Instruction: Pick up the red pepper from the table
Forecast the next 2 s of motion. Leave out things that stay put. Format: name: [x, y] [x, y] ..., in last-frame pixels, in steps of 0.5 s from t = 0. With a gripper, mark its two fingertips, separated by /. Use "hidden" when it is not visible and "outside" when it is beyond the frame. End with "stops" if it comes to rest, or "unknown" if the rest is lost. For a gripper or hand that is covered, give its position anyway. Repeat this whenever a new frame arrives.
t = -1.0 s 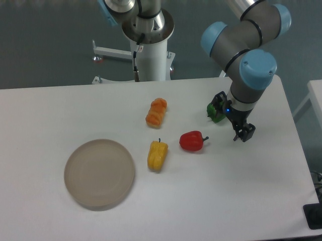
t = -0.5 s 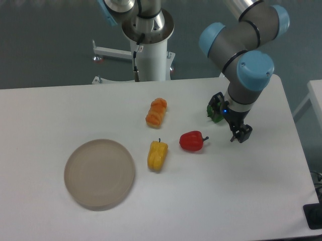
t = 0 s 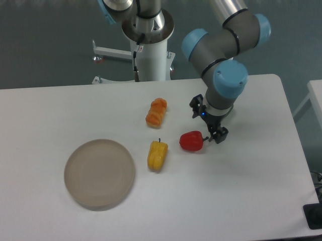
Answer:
red pepper: [192, 141] [191, 141] [193, 140] [198, 138] [203, 135]
gripper: [211, 139]/[195, 117] [203, 148]/[190, 127] [200, 152]/[190, 130] [197, 150]/[192, 138] [209, 143]/[203, 134]

